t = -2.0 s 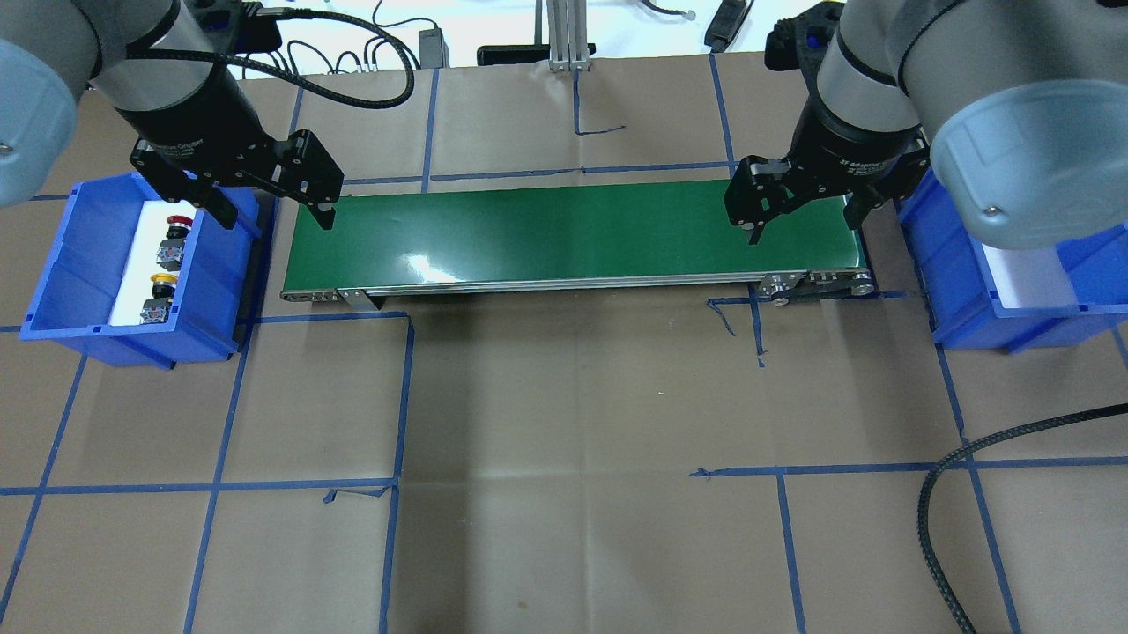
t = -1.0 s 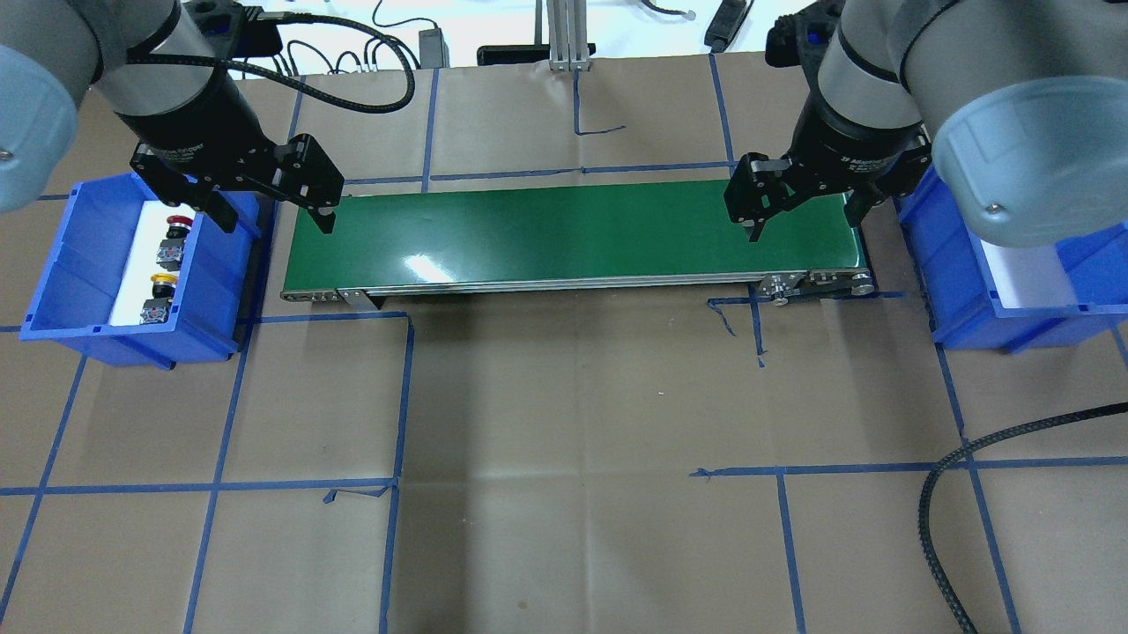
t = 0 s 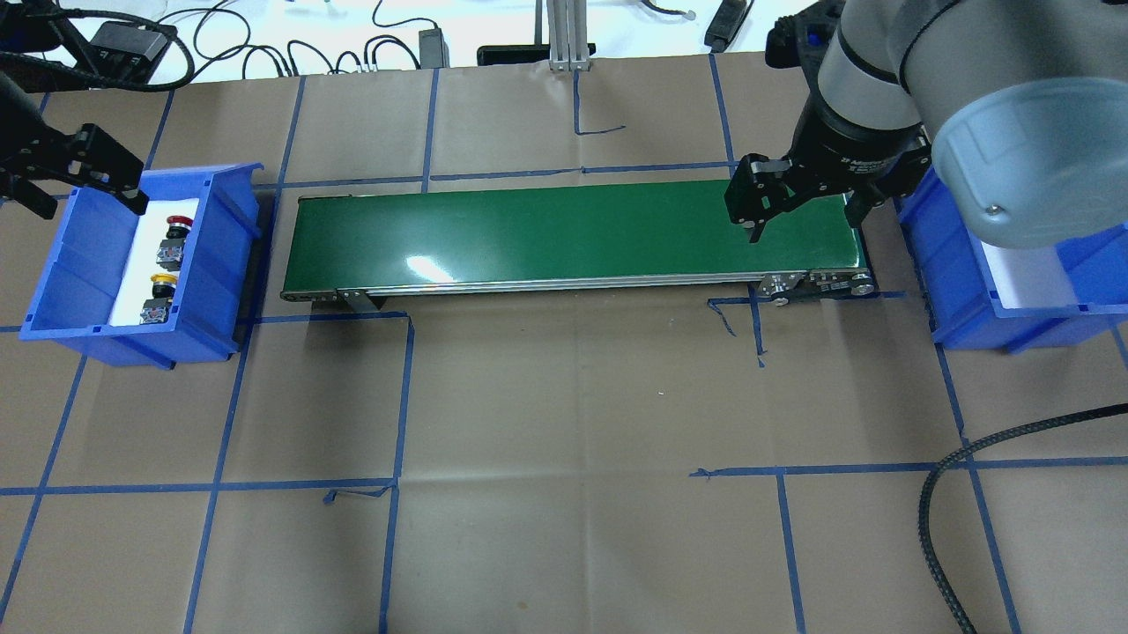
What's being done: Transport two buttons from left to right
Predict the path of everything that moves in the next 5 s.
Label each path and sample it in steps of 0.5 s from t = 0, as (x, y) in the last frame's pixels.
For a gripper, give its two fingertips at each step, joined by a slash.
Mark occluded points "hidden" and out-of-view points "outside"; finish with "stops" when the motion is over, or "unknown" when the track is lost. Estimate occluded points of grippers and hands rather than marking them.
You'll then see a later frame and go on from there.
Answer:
yellow-capped push button: (159, 298) (159, 298) (159, 298) (159, 298) (159, 298) (159, 298) (138, 277) (92, 240) (103, 212) (223, 189) (329, 205)
robot's left gripper: (56, 216)/(140, 211) outside/(72, 249) (51, 279)/(119, 275) (94, 303)/(157, 300) (127, 322)/(186, 320) (147, 326)/(183, 325) (133, 306)/(160, 305) (83, 269)/(113, 268) (82, 242)/(112, 240) (216, 213)/(246, 211) (327, 227)/(355, 223)

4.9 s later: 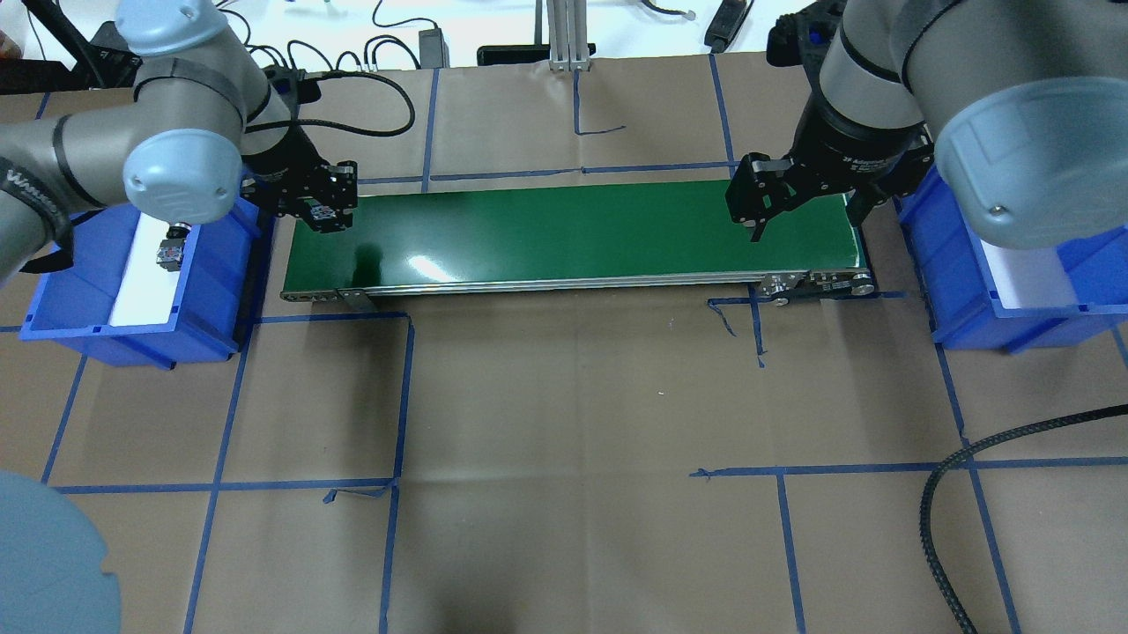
yellow-capped push button: (324, 202) (361, 219) (373, 237) (398, 238) (414, 239) (431, 238) (446, 238) (462, 236) (479, 236) (496, 236) (512, 235)
robot's left gripper: (317, 225)/(345, 221) (361, 246)/(387, 243) (370, 264)/(400, 260) (337, 226)/(400, 215) (299, 186)/(369, 173) (214, 179)/(284, 170) (99, 204)/(167, 198) (86, 228)/(149, 223) (118, 238)/(177, 234) (146, 248)/(200, 244) (168, 246)/(208, 244)

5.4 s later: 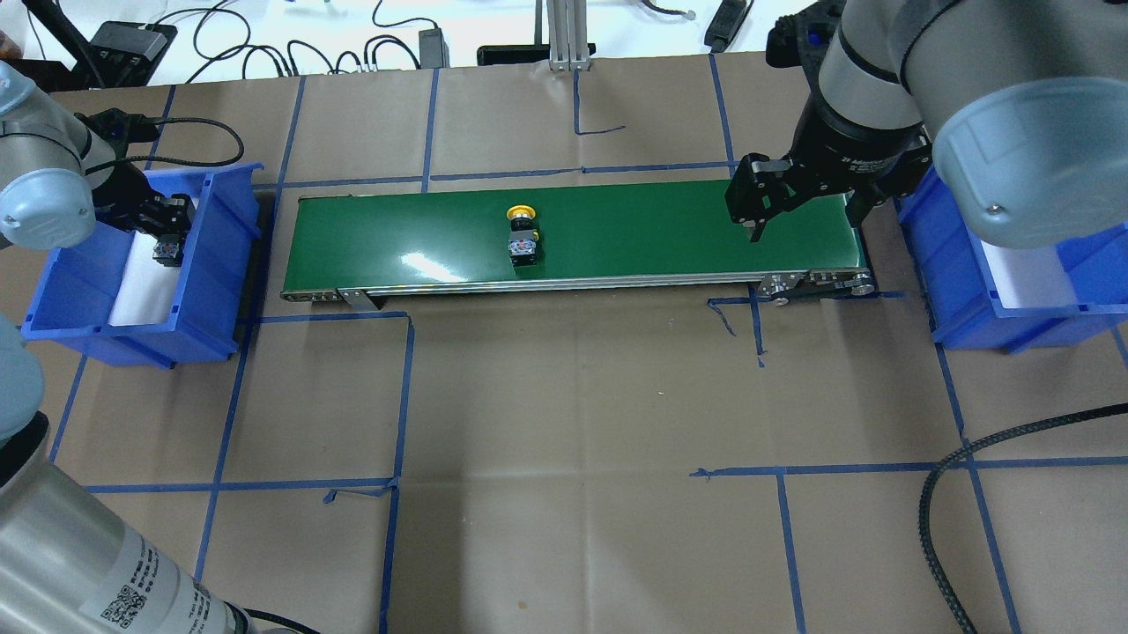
yellow-capped push button: (524, 234) (538, 234) (555, 233) (569, 232) (584, 232) (599, 232) (614, 231) (630, 231) (646, 229) (661, 228) (677, 227)
red-capped push button: (171, 238) (137, 214) (102, 194) (184, 184) (271, 195) (306, 208) (334, 220) (342, 224) (360, 229) (377, 229) (393, 229)
robot's left gripper: (172, 242)/(196, 241) (132, 217)/(158, 215) (98, 197)/(127, 195) (183, 185)/(213, 182) (271, 195)/(301, 191) (306, 214)/(335, 210) (329, 221)/(357, 218) (335, 224)/(363, 221) (312, 211)/(369, 205) (283, 192)/(351, 184) (247, 195)/(326, 186)
robot's right gripper: (754, 232)/(845, 219) (753, 234)/(845, 221) (753, 234)/(845, 222) (752, 235)/(842, 222) (756, 243)/(847, 230) (755, 246)/(846, 232) (756, 246)/(847, 233) (756, 247)/(847, 234) (754, 242)/(846, 230) (750, 245)/(839, 232) (730, 218)/(811, 207)

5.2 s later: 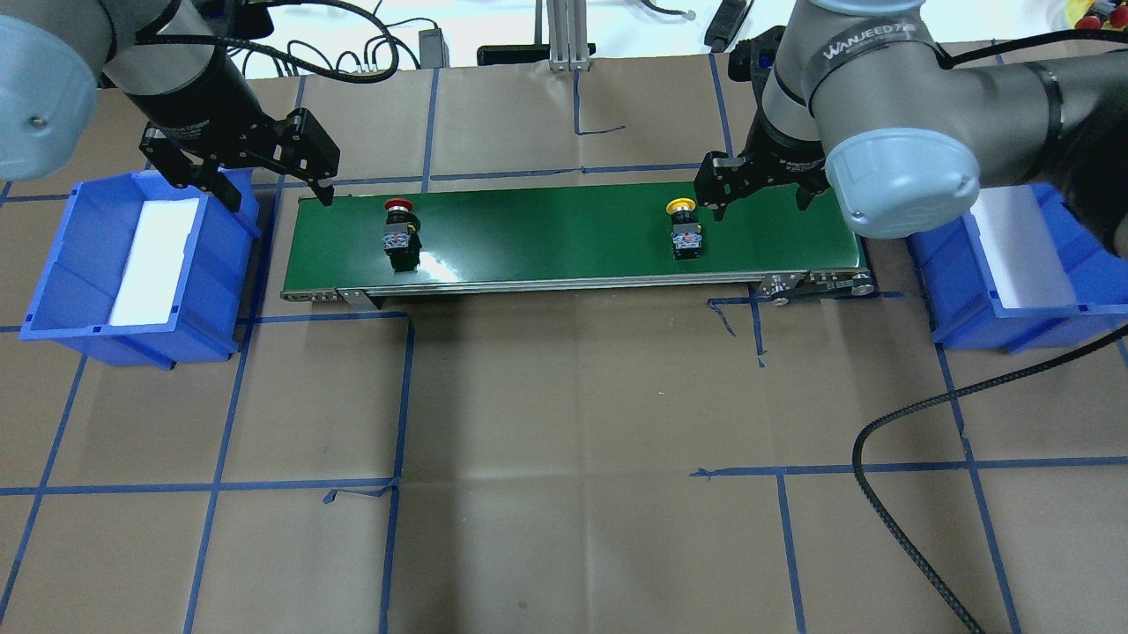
yellow-capped push button: (684, 227) (700, 227) (716, 226) (741, 217) (801, 185) (925, 152) (1039, 180) (1054, 225) (1021, 263) (1016, 270) (1014, 273)
red-capped push button: (400, 229) (415, 228) (430, 227) (446, 227) (461, 225) (477, 225) (494, 224) (510, 224) (525, 223) (540, 222) (557, 221)
robot's left gripper: (243, 207)/(327, 199) (240, 228)/(327, 222) stops
robot's right gripper: (720, 211)/(796, 202) (689, 203)/(757, 200) (685, 221)/(747, 219) (709, 232)/(747, 231) (773, 194)/(804, 190) (942, 141)/(978, 135) (1070, 180)/(1107, 174) (1025, 235)/(1057, 230) (995, 271)/(1025, 266) (992, 279)/(1021, 274) (992, 276)/(1029, 270)

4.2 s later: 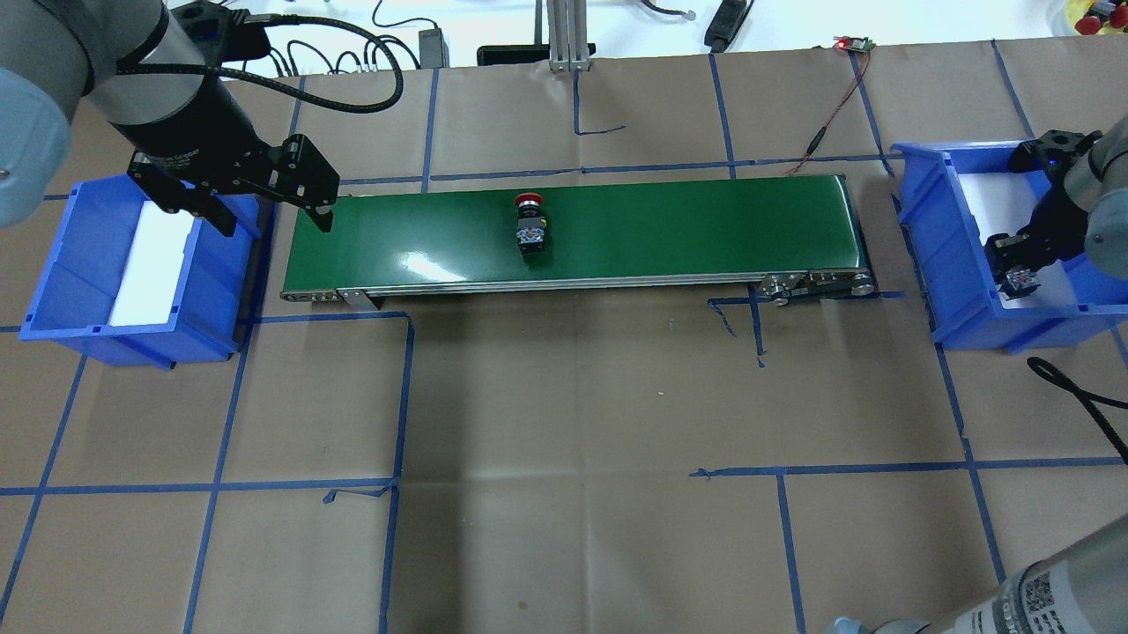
red-capped push button: (530, 222) (547, 222) (563, 220) (580, 219) (597, 219) (614, 218) (633, 217) (650, 216) (666, 215) (683, 215) (701, 214)
robot's right gripper: (992, 275)/(1021, 271) (993, 279)/(1023, 274) (991, 270)/(1042, 262) (1023, 224)/(1098, 212) (981, 141)/(1063, 128) (835, 118)/(912, 111) (747, 142)/(819, 140) (704, 160)/(771, 156) (695, 189)/(759, 185) (689, 208)/(753, 207) (684, 215)/(745, 214)

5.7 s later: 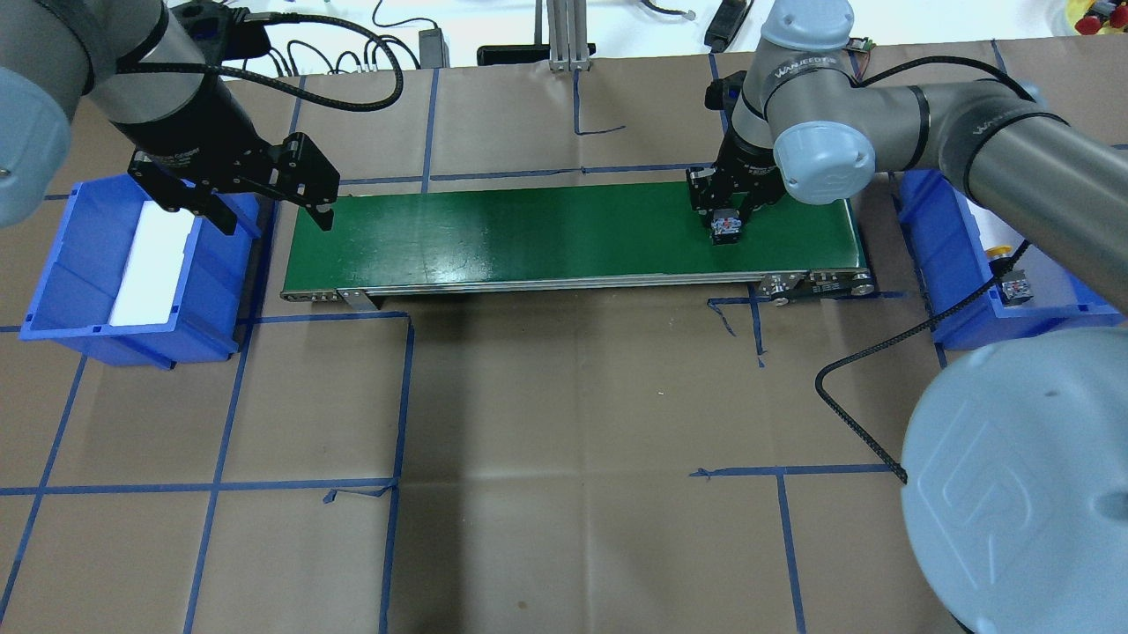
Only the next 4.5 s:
red-capped push button: (724, 213) (832, 186) (940, 159) (1008, 144) (1002, 172) (997, 198) (995, 213) stops
robot's right gripper: (704, 217)/(744, 215) (776, 185)/(807, 182) (927, 161)/(961, 159) (984, 146)/(1017, 142) (979, 177)/(1009, 174) (975, 203)/(1003, 200) (979, 218)/(1008, 214) (977, 212)/(1034, 203) (991, 147)/(1063, 133) (894, 85)/(976, 72)

